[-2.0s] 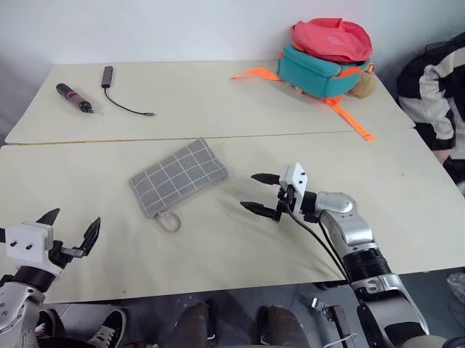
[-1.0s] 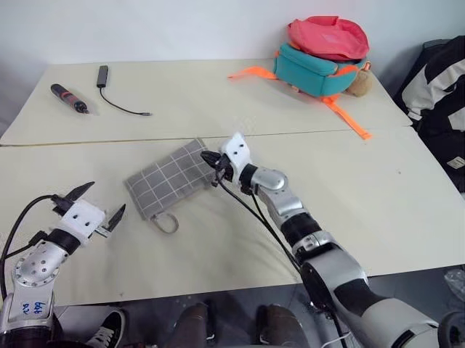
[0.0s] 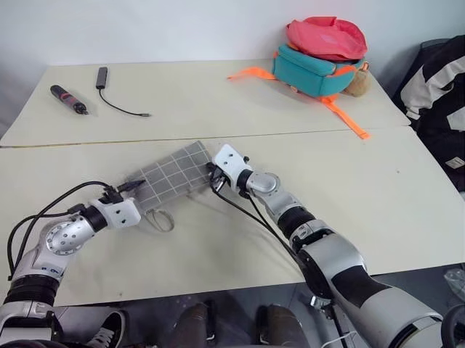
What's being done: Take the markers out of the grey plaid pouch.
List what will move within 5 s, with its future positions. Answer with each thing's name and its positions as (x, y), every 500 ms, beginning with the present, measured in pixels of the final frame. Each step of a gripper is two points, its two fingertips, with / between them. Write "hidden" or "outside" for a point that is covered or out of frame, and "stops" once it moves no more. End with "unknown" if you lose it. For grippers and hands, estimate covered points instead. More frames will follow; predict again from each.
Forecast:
grey plaid pouch: (175, 179) (181, 171) (206, 171) (219, 172) (217, 173) (207, 175) (199, 174) (204, 174) (217, 178) (230, 181) (251, 188)
left gripper: (145, 181)/(145, 196) (154, 181)/(153, 186) (181, 180)/(179, 185) (195, 182)/(193, 186) (194, 184)/(192, 188) (183, 187)/(181, 192) (173, 190)/(172, 194) (176, 189)/(177, 194) (187, 190)/(189, 194) (198, 190)/(200, 195) (222, 202)/(225, 206)
right gripper: (207, 163)/(206, 167) (211, 167)/(206, 177) (210, 193)/(199, 212) (204, 204)/(194, 215) (211, 202)/(209, 206) (245, 183)/(244, 186) (274, 170)/(273, 173) (262, 175)/(260, 178) (241, 178)/(239, 181) (219, 181)/(219, 185) (233, 191)/(233, 195)

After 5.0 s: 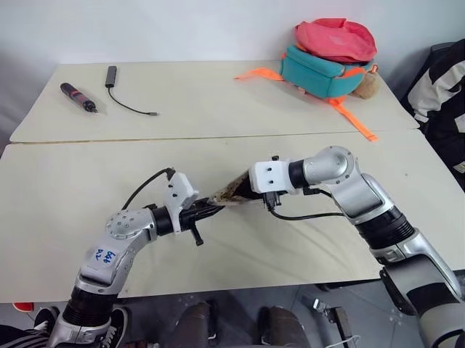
grey plaid pouch: (251, 188) (251, 186) (254, 184) (256, 183) (261, 190) (264, 196) (262, 198) (262, 201) (264, 199) (260, 199) (256, 193)
left gripper: (222, 202)/(225, 206) (220, 201)/(224, 206) (224, 199)/(227, 202) (229, 196)/(232, 201) (234, 201)/(237, 204) (236, 202)/(239, 204) (233, 204)/(236, 207) (232, 210)/(235, 214) (234, 205)/(237, 208) (228, 207)/(231, 210) (225, 201)/(228, 204)
right gripper: (233, 191)/(233, 195) (237, 183)/(236, 199) (238, 183)/(237, 198) (240, 186)/(239, 196) (247, 191)/(248, 203) (251, 196)/(254, 208) (246, 197)/(250, 211) (243, 199)/(248, 214) (240, 194)/(243, 207) (238, 197)/(238, 205) (239, 182)/(238, 192)

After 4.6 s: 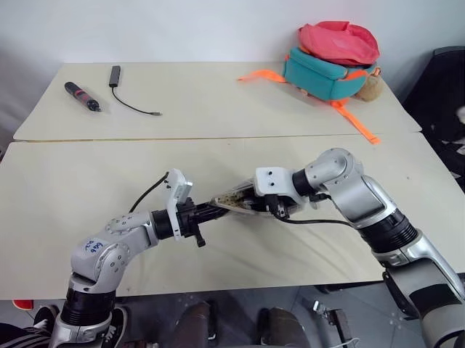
grey plaid pouch: (259, 198) (255, 191) (250, 185) (243, 178) (225, 170) (227, 171) (231, 173) (240, 179) (248, 186) (249, 189) (243, 191)
black marker with red cap: hidden hidden hidden (275, 153) (323, 190) (322, 192) (322, 195) (322, 194) (320, 192) (317, 189) (315, 189)
left gripper: (227, 206)/(230, 210) (224, 199)/(227, 203) (221, 193)/(224, 196) (215, 188)/(218, 190) (198, 183)/(201, 185) (199, 184)/(202, 186) (205, 188)/(207, 190) (214, 191)/(217, 193) (222, 195)/(225, 197) (223, 200)/(226, 203) (218, 198)/(221, 201)
right gripper: (238, 196)/(237, 204) (239, 179)/(239, 189) (240, 161)/(241, 173) (261, 153)/(260, 167) (316, 187)/(314, 199) (313, 186)/(310, 210) (281, 146)/(278, 177) (253, 142)/(252, 169) (243, 169)/(242, 184) (232, 184)/(236, 201) (228, 191)/(233, 206)

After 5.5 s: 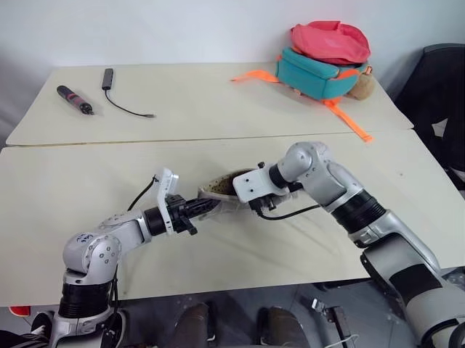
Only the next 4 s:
grey plaid pouch: (243, 193) (241, 194) (243, 183) (232, 173) (218, 162) (205, 155) (200, 164) (204, 170) (207, 173)
highlighter with green cap: hidden hidden hidden hidden hidden (251, 156) (285, 196) (281, 203) (281, 203)
left gripper: (217, 199)/(221, 201) (216, 200)/(219, 203) (214, 189)/(217, 192) (204, 180)/(207, 183) (190, 171)/(193, 173) (177, 166)/(180, 169) (168, 179)/(175, 187) (160, 178)/(182, 202) (116, 186)/(143, 201)
right gripper: (226, 194)/(231, 207) (225, 196)/(229, 207) (225, 181)/(225, 189) (230, 168)/(229, 177) (236, 154)/(235, 166) (250, 152)/(248, 165) (283, 186)/(279, 200) (280, 169)/(268, 197) (328, 138)/(304, 154)

